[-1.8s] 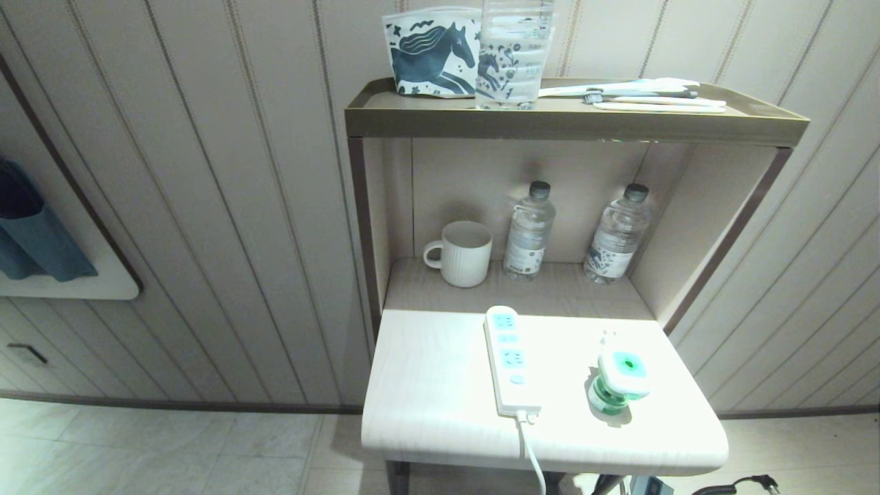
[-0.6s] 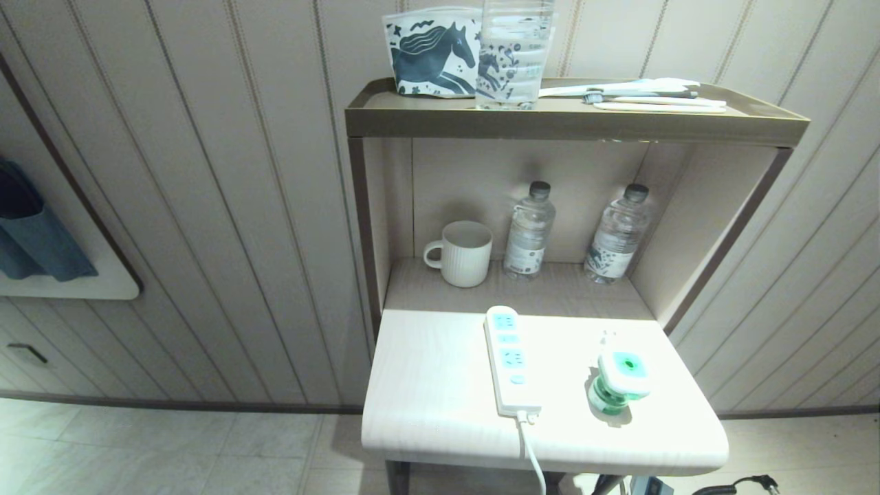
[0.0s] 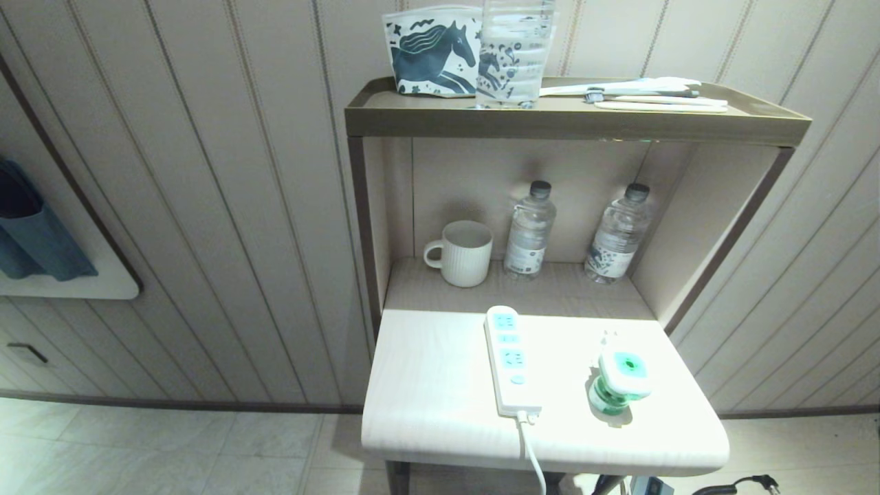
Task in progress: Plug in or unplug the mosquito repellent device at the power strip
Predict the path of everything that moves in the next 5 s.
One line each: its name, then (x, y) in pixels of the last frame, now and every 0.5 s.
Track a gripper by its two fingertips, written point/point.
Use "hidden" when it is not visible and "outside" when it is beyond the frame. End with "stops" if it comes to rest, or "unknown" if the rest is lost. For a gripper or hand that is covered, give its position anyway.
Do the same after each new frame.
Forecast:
robot's right gripper: outside (761, 447)/(784, 435) (670, 412)/(738, 391) (613, 374)/(700, 370) (601, 383)/(692, 391) (595, 388)/(685, 398) (591, 379)/(680, 392) (577, 360)/(661, 371) (578, 350)/(658, 363) (584, 344)/(655, 356) (596, 348)/(642, 356)

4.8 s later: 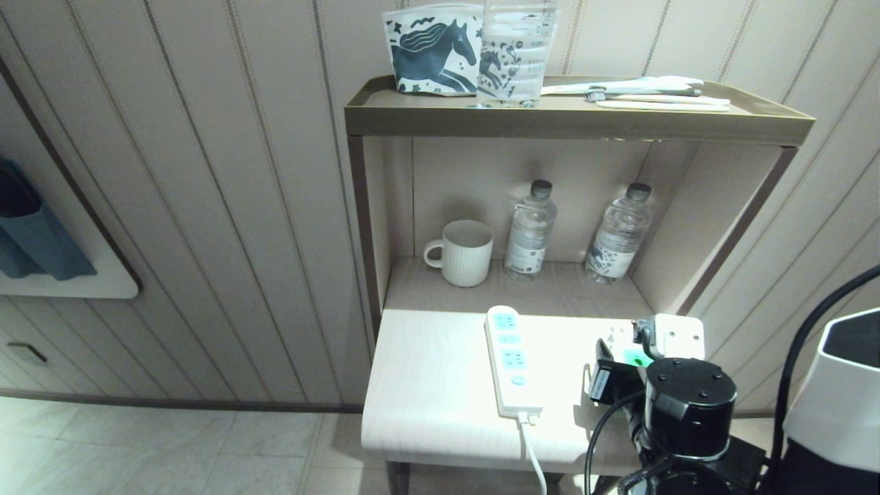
green and white mosquito repellent device: (626, 374) (642, 360) (659, 346) (700, 301) (792, 407) (783, 408) (715, 408) (664, 414) (625, 415) (595, 413) (583, 415)
robot's right gripper: (595, 348)/(641, 355) (598, 345)/(643, 352) (618, 317)/(671, 320) (642, 265)/(694, 264) (750, 435)/(789, 401) (699, 413)/(734, 376) (637, 408)/(676, 375) (596, 421)/(635, 386) (565, 425)/(605, 392) (538, 422)/(577, 392) (530, 423)/(569, 394)

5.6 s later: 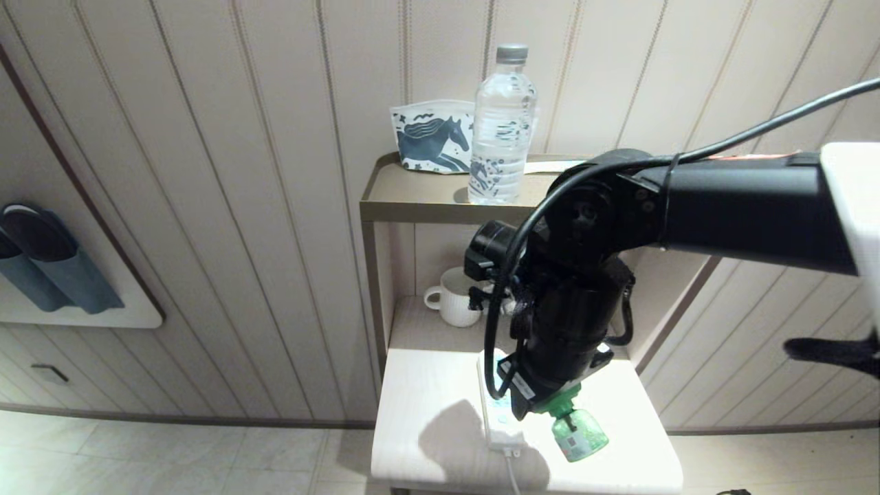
green and white mosquito repellent device: (568, 418) (540, 403) (531, 404) (519, 395) (521, 397) (523, 400) (525, 403) (537, 418) (543, 432) (533, 432) (524, 432)
robot's right gripper: (521, 423)/(559, 397) (502, 407)/(537, 387) (498, 409)/(533, 393) (491, 399)/(527, 389) (496, 394)/(533, 387) (497, 398)/(534, 390) (498, 403)/(536, 395) (511, 420)/(550, 411) (515, 433)/(557, 426) (504, 426)/(545, 425) (499, 426)/(540, 429)

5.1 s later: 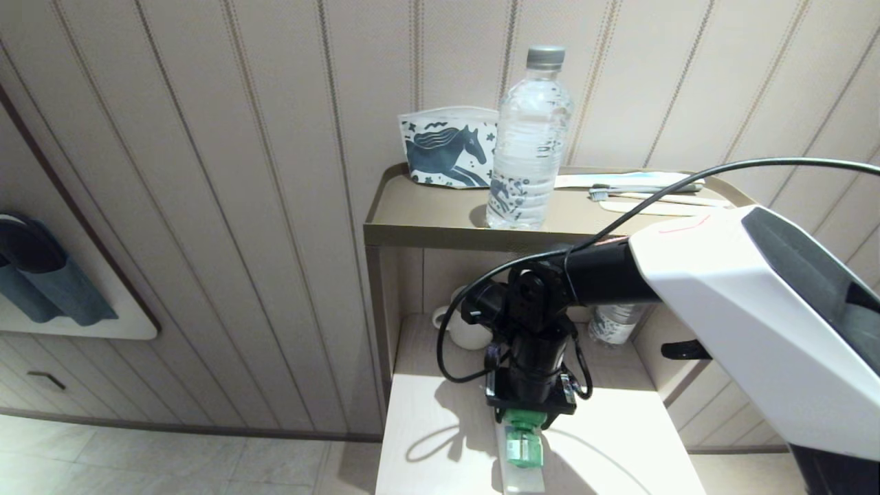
green and white mosquito repellent device: (523, 432) (527, 435) (529, 447) (534, 465) (528, 459) (531, 442) (528, 436) (527, 436) (530, 439) stops
robot's right gripper: (499, 426)/(540, 429) (503, 429)/(544, 432) (505, 442)/(546, 443) (510, 461)/(553, 460) (502, 451)/(544, 451) (506, 432)/(546, 431) stops

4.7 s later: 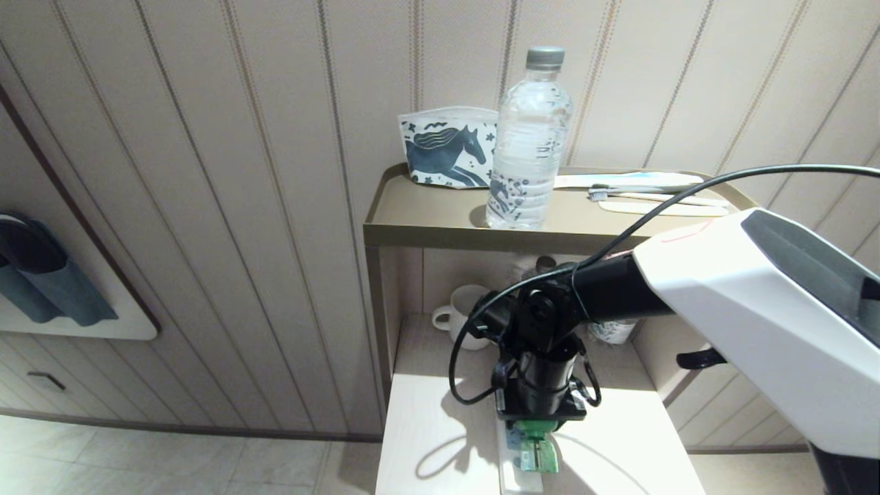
green and white mosquito repellent device: (535, 439) (533, 437) (529, 430) (529, 432) (528, 433) (531, 447) (533, 461) (546, 450) (558, 439) (561, 439) (555, 455)
robot's right gripper: (511, 432)/(550, 431) (505, 428)/(544, 427) (504, 422)/(544, 421) (503, 423)/(542, 422) (504, 427)/(542, 426) (503, 440)/(541, 439) (507, 454)/(547, 453) (502, 431)/(543, 431) (519, 441)/(564, 437) (529, 450)/(573, 442) (521, 468)/(565, 459)

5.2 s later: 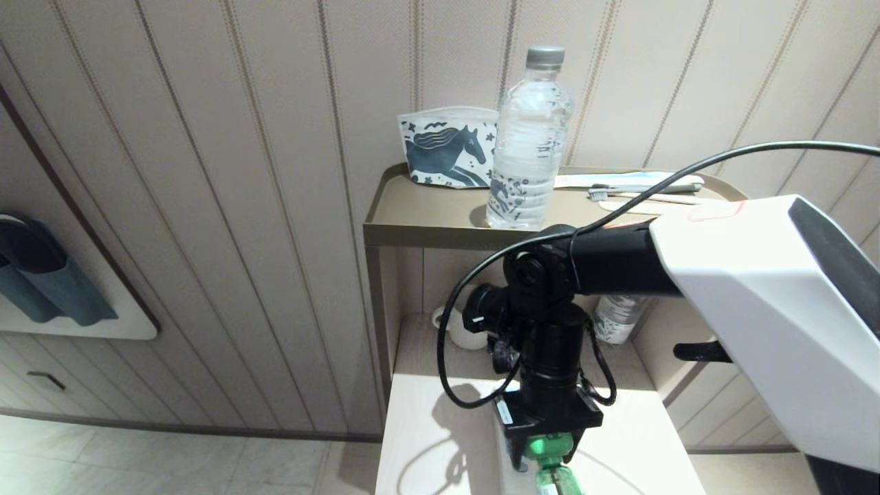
green and white mosquito repellent device: (553, 463) (546, 467) (533, 454) (542, 457) (555, 461) (555, 458) (554, 456) (554, 464) (544, 474) (541, 467) (540, 462)
robot's right gripper: (518, 474)/(563, 465) (512, 473)/(555, 466) (505, 450)/(545, 445) (502, 444)/(542, 440) (516, 471)/(561, 467) (527, 464)/(572, 462) (521, 471)/(566, 468) (518, 479)/(564, 475) (510, 485)/(554, 482) (513, 475)/(555, 470) (507, 459)/(548, 455)

